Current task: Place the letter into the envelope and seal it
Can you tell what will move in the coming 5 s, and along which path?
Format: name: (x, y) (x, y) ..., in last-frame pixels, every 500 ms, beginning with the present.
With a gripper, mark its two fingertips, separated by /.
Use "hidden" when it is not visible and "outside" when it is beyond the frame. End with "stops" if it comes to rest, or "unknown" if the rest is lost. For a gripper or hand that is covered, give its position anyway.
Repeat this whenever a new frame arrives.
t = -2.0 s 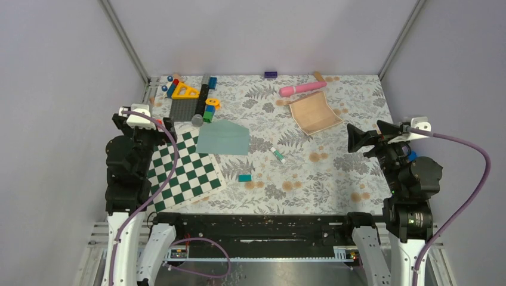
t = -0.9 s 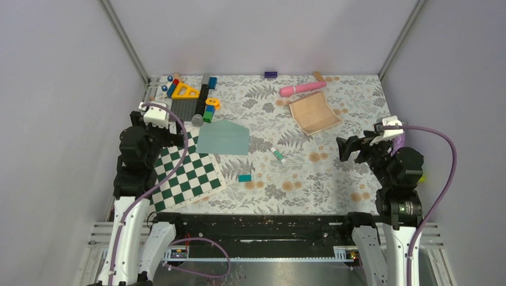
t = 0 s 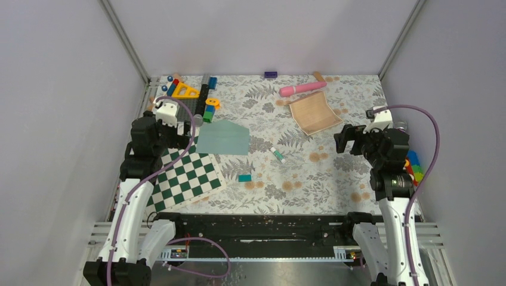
robot's left gripper: (164, 126)/(189, 132) (166, 125)/(191, 132) (184, 114)/(205, 124) (201, 93)/(222, 104) (206, 101)/(226, 112) (208, 103)/(227, 115) (209, 104)/(227, 117) (209, 103)/(228, 116) (210, 104)/(228, 116) (213, 104)/(231, 116) (230, 105)/(246, 118)
robot's right gripper: (335, 134)/(359, 132) (336, 135)/(359, 135) (335, 123)/(358, 125) (334, 111)/(354, 115) (328, 120)/(346, 127) (324, 120)/(340, 127) (322, 121)/(335, 128) (321, 118)/(332, 125) (323, 120)/(327, 123) (329, 113)/(329, 113) (330, 88)/(330, 88)

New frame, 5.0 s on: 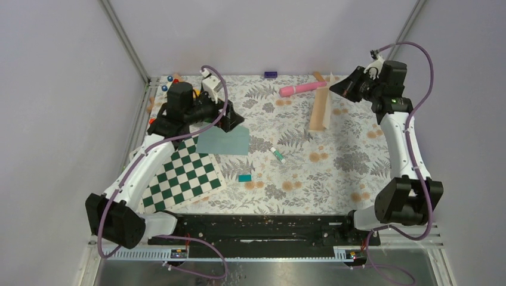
tan folded letter paper: (322, 105) (315, 130) (309, 152) (309, 152) (309, 152) (308, 152) (307, 152) (308, 150) (322, 125) (311, 121) (312, 127)
green and white glue stick: (277, 155) (277, 156) (276, 157) (280, 157) (283, 155) hidden hidden (285, 156) (285, 152) (289, 152) (294, 151)
robot's left gripper: (228, 106)/(244, 118) (248, 104)/(261, 119) (255, 114)/(269, 131) (275, 133)/(290, 145) (279, 136)/(294, 145) (279, 140)/(294, 149) (279, 141)/(295, 150) (281, 141)/(296, 150) (278, 98)/(290, 116) (284, 90)/(289, 116) (289, 107)/(289, 131)
robot's right gripper: (331, 88)/(331, 88) (331, 103)/(337, 104) (330, 139)/(342, 143) (330, 148)/(340, 153) (329, 150)/(337, 155) (327, 151)/(335, 156) (324, 149)/(329, 152) (325, 149)/(325, 149) (338, 113)/(338, 113) (332, 113)/(332, 113) (329, 120)/(329, 120)

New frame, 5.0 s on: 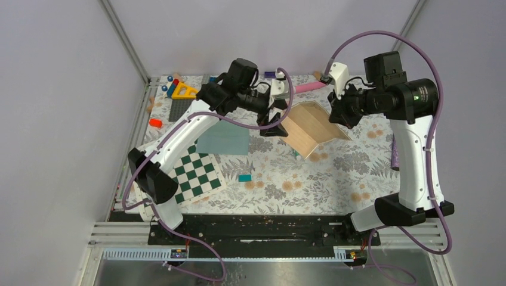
tan folded letter paper: (312, 128) (312, 121) (310, 116) (302, 111) (271, 114) (268, 119) (267, 123) stops
green and white glue stick: (295, 151) (304, 149) (314, 146) hidden (344, 141) hidden hidden hidden hidden hidden hidden
robot's left gripper: (289, 110)/(288, 134) (287, 126)/(287, 135) (291, 121)/(291, 121) (288, 109)/(288, 109) (262, 115)/(262, 115) (258, 123)/(258, 123) (257, 125)/(257, 125) stops
robot's right gripper: (330, 120)/(330, 120) (335, 113)/(335, 113) (334, 116)/(334, 116) (322, 145)/(332, 127) (348, 112)/(369, 104) (349, 123)/(367, 118) (365, 131)/(382, 131) (370, 137)/(381, 136) (371, 134)/(387, 133) (377, 132)/(395, 130) (379, 133)/(396, 132)

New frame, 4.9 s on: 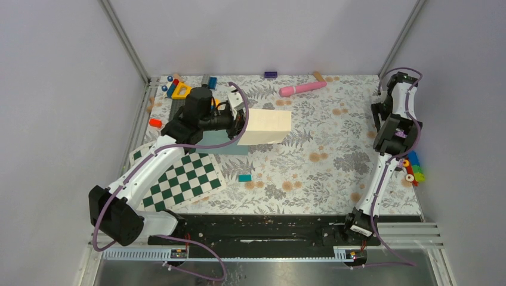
tan folded letter paper: (265, 126) (265, 126) (265, 126) (265, 125) (265, 124) (266, 123) (263, 122) (263, 122) (255, 115) (238, 102) (225, 94)
green and white glue stick: hidden hidden hidden hidden hidden hidden hidden hidden hidden (308, 121) (293, 128)
robot's left gripper: (256, 126)/(256, 126) (256, 126)/(256, 126) (256, 126)/(256, 126) (257, 125)/(257, 125) (256, 125)/(256, 125) (257, 123)/(257, 123) (255, 121)/(255, 121) (254, 121)/(254, 121) (249, 117)/(249, 117) (228, 103)/(228, 103) (214, 94)/(214, 94)
robot's right gripper: (379, 133)/(397, 131) (377, 137)/(393, 135) (378, 136)/(392, 135) (380, 136)/(390, 135) (374, 135)/(389, 135) (375, 129)/(391, 131) (380, 127)/(388, 128) (381, 129)/(386, 130) (366, 137)/(370, 138) (304, 119)/(307, 117) (291, 131)/(293, 128)

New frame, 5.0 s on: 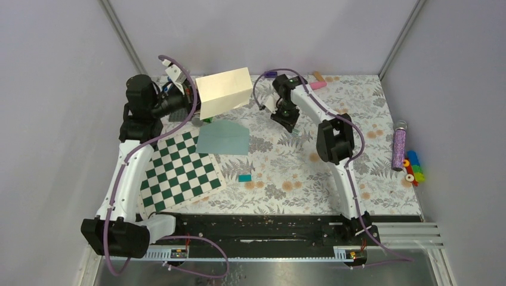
green and white glue stick: (292, 129) (290, 132) (289, 136) (290, 133) (291, 128) (292, 123) (296, 118) (297, 117) (297, 117) (298, 116) (292, 118)
robot's right gripper: (290, 132)/(292, 129) (284, 137)/(285, 133) (285, 140)/(287, 133) (288, 139)/(293, 127) (296, 116)/(306, 106) (304, 119)/(315, 110) (305, 119)/(315, 110) (306, 117)/(317, 107) (307, 115)/(318, 105) (307, 116)/(318, 105) (304, 124)/(315, 115)

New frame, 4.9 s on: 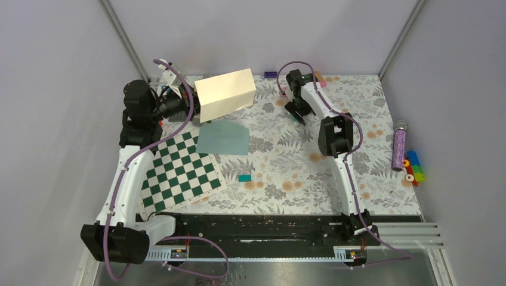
tan folded letter paper: (225, 95) (225, 95) (225, 95) (225, 95) (225, 95) (224, 98) (214, 94) (205, 90) stops
green and white glue stick: (293, 118) (289, 120) (287, 121) (290, 121) (296, 119) hidden hidden (236, 151) (229, 170) (232, 175) (230, 176)
robot's left gripper: (216, 97)/(216, 97) (216, 97)/(216, 97) (216, 97)/(216, 97) (216, 97)/(216, 97) (216, 98)/(216, 98) (216, 101)/(216, 101) (210, 100)/(210, 100) (197, 94)/(197, 94) stops
robot's right gripper: (304, 125)/(315, 115) (305, 124)/(315, 115) (304, 117)/(315, 108) (303, 115)/(315, 106) (293, 114)/(306, 107) (305, 118)/(314, 115) (300, 124)/(302, 123) (240, 156)/(241, 155) (229, 173)/(231, 172) (232, 182)/(234, 180) (233, 180)/(237, 177)

